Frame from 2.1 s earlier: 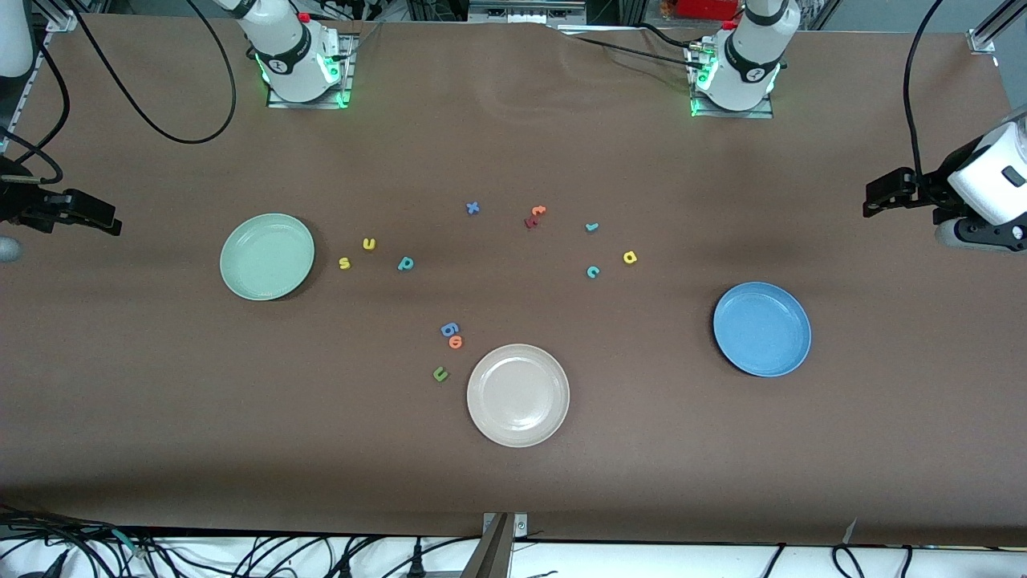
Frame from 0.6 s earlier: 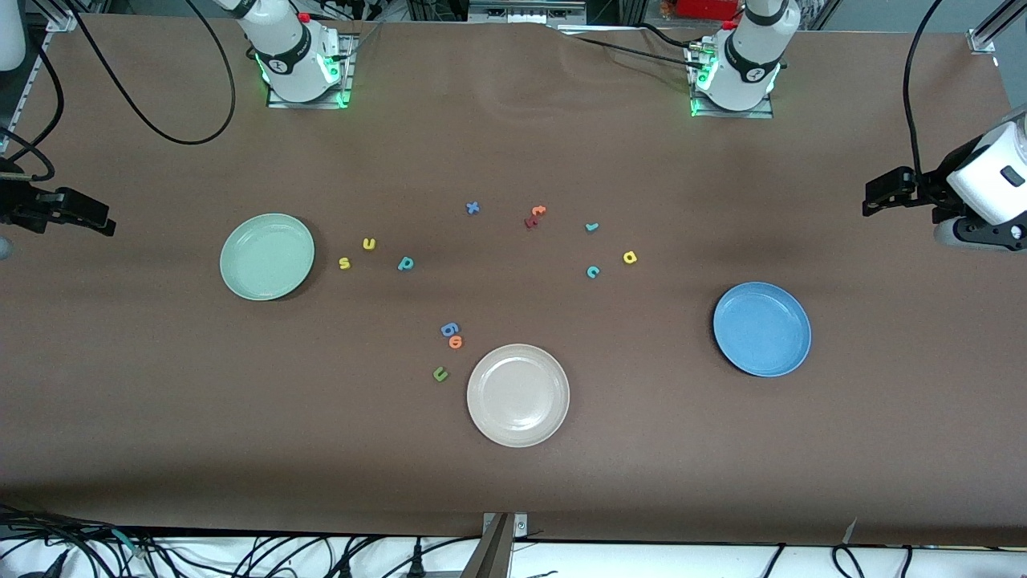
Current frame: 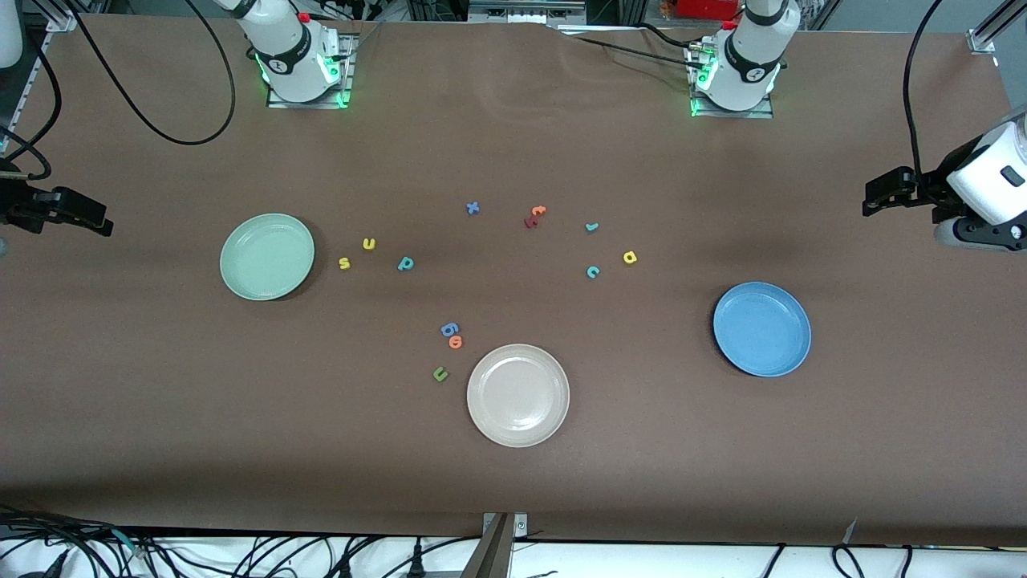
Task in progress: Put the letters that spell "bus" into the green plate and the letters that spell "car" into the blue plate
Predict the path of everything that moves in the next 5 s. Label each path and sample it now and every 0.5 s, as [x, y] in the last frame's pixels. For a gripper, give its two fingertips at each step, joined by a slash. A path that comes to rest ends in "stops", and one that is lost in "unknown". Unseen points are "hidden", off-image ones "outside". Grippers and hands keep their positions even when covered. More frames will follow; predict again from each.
robot's left gripper: [865, 210]/[929, 216] [865, 210]/[929, 216] [865, 210]/[929, 216] [865, 210]/[929, 216] [864, 211]/[927, 218] [832, 236]/[889, 242] [792, 244]/[845, 251] [700, 265]/[750, 266] [654, 275]/[699, 273] [622, 264]/[662, 259] [615, 253]/[654, 248]
robot's right gripper: [46, 228]/[109, 230] [45, 228]/[109, 230] [45, 228]/[109, 230] [55, 233]/[116, 235] [64, 237]/[125, 240] [88, 243]/[145, 244] [182, 256]/[234, 264] [274, 256]/[320, 270] [302, 246]/[344, 258] [311, 251]/[352, 250] [329, 258]/[368, 251]

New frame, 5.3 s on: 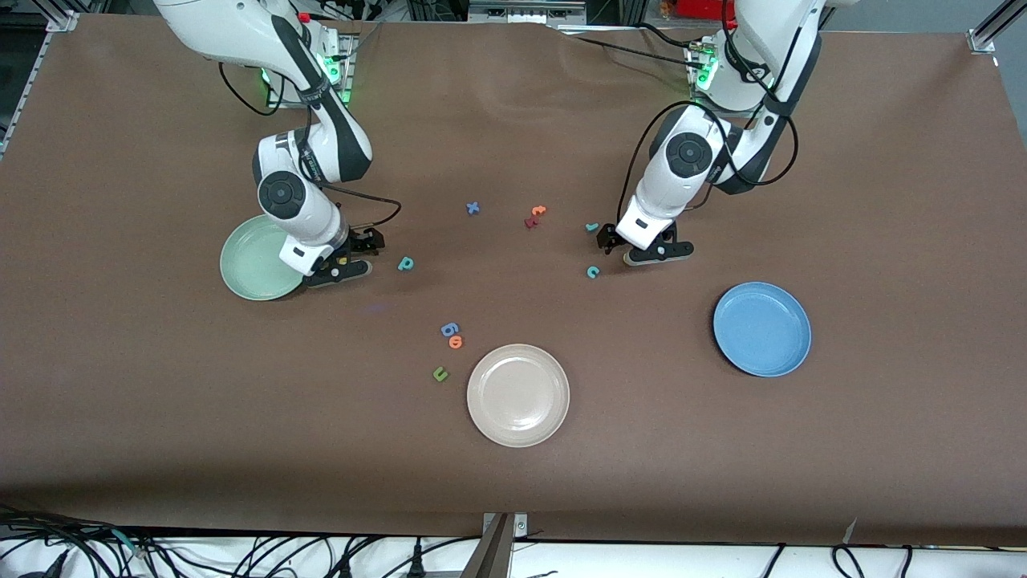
yellow letter s: [343, 263] [343, 263] hidden hidden hidden [249, 255] [248, 254] [247, 251] hidden [247, 250] [247, 250]
robot's left gripper: [607, 250]/[645, 245] [607, 249]/[642, 245] [609, 251]/[637, 248] [610, 253]/[635, 249] [613, 254]/[634, 251] [616, 258]/[636, 256] [616, 259]/[635, 256] [620, 259]/[634, 257] [622, 258]/[634, 256] [629, 255]/[642, 254] [700, 282]/[715, 283]
robot's right gripper: [336, 260]/[375, 251] [335, 263]/[372, 251] [335, 263]/[361, 255] [341, 263]/[352, 260] [336, 269]/[345, 266] [263, 259]/[273, 258] [238, 243]/[248, 243] [230, 244]/[260, 244] [256, 237]/[299, 241] [319, 230]/[361, 235] [337, 235]/[377, 238]

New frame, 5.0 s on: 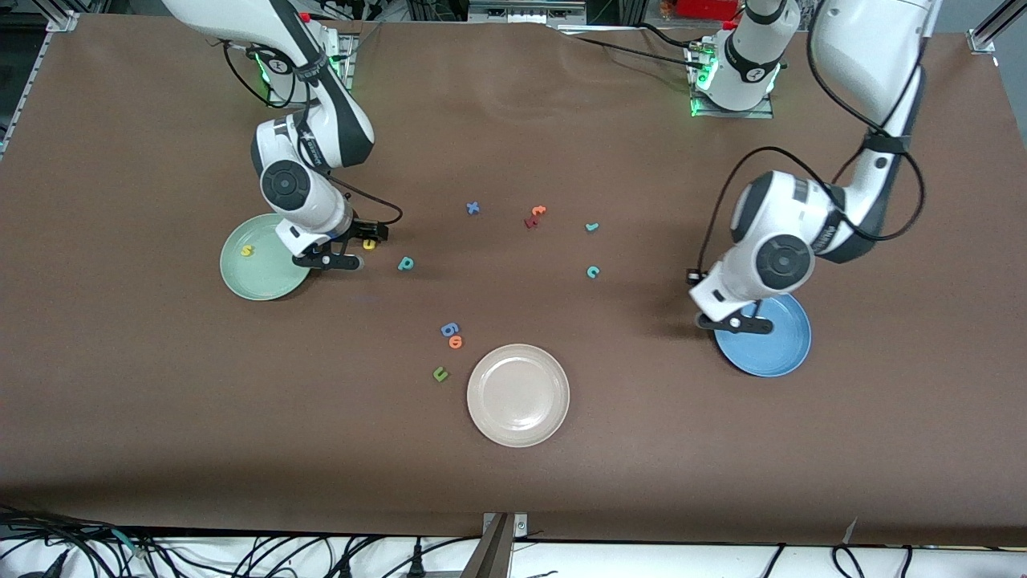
yellow letter u: [369, 244] hidden hidden hidden hidden hidden hidden hidden hidden [265, 236] [265, 236]
robot's left gripper: [702, 282]/[717, 284] [750, 310]/[763, 312] [732, 315]/[762, 322] [680, 309]/[723, 315] [594, 289]/[635, 287] [580, 283]/[618, 275] [567, 273]/[600, 260] [570, 276]/[599, 256] [570, 274]/[595, 254] stops
robot's right gripper: [338, 235]/[377, 238] [351, 244]/[387, 246] [365, 247]/[377, 248] [357, 246]/[368, 247] [290, 241]/[302, 244] [257, 233]/[268, 235] [253, 232]/[273, 236] [248, 239]/[290, 246] [295, 247]/[338, 257] [358, 255]/[398, 265] [381, 261]/[420, 268]

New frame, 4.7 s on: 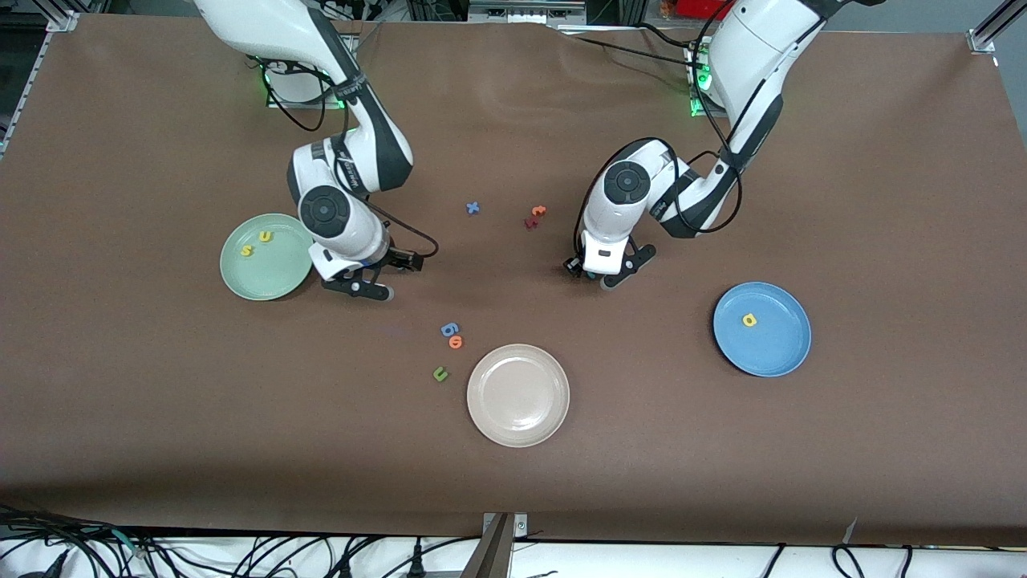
robot's left gripper: [575, 272]/[592, 260] [576, 273]/[592, 261] [581, 278]/[598, 265] [583, 277]/[597, 265] [585, 276]/[596, 267] [586, 275]/[595, 268] [586, 275]/[595, 268] [591, 275]/[600, 268] [619, 288]/[631, 284] [685, 308]/[699, 309] [736, 310]/[749, 315]
robot's right gripper: [371, 257]/[411, 266] [382, 262]/[420, 269] [390, 263]/[415, 268] [397, 264]/[412, 267] [396, 265]/[407, 268] [319, 260]/[331, 263] [275, 249]/[287, 252] [273, 249]/[289, 252] [245, 249]/[287, 257] [189, 244]/[237, 254] [144, 232]/[201, 241]

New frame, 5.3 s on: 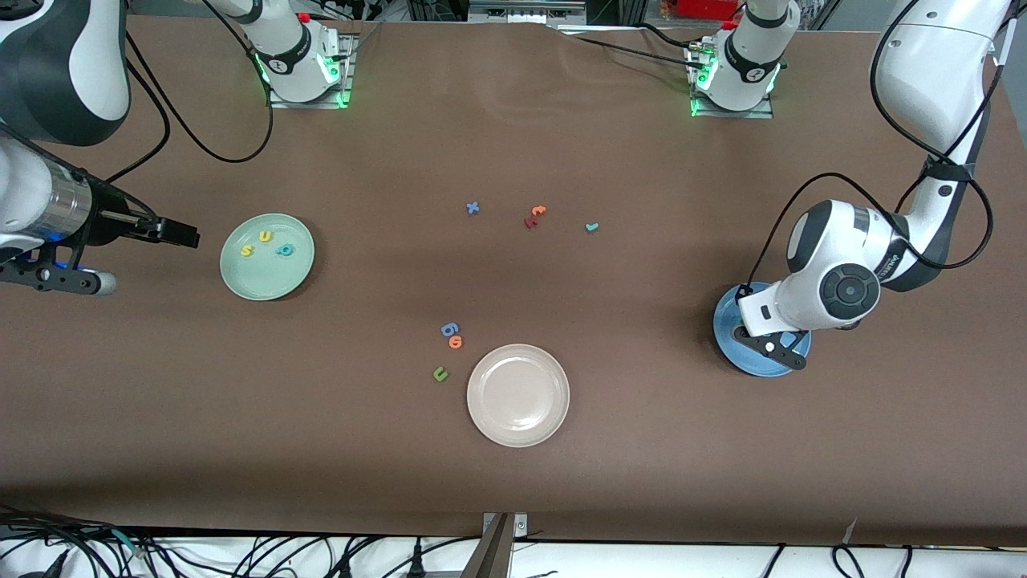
robot's left gripper: [746, 308]/[764, 317] [720, 300]/[762, 319] [655, 278]/[697, 289] [590, 242]/[631, 242] [577, 235]/[615, 225] [566, 229]/[600, 219] [568, 224]/[598, 215] [572, 224]/[595, 217] [575, 225]/[594, 219] [575, 225]/[593, 220] [580, 231]/[599, 225]
robot's right gripper: [138, 230]/[195, 240] [134, 233]/[189, 243] [108, 231]/[165, 239] [113, 228]/[169, 235] stops

